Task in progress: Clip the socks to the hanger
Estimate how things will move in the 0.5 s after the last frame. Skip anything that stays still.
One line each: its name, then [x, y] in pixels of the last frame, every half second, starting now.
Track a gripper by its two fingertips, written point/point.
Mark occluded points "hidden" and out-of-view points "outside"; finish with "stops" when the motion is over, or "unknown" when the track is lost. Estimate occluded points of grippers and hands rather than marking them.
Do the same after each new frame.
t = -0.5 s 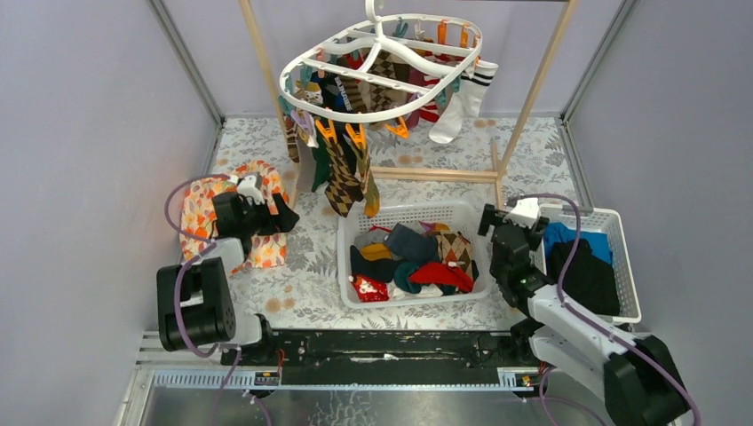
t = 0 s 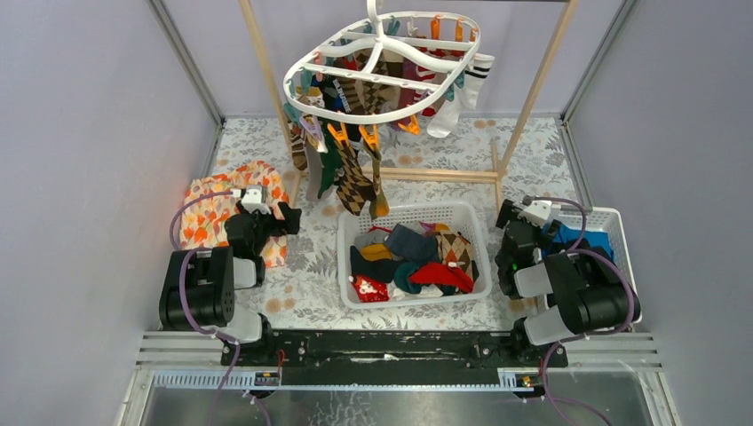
robot's right gripper: [515, 208]/[547, 222] [499, 200]/[532, 207]

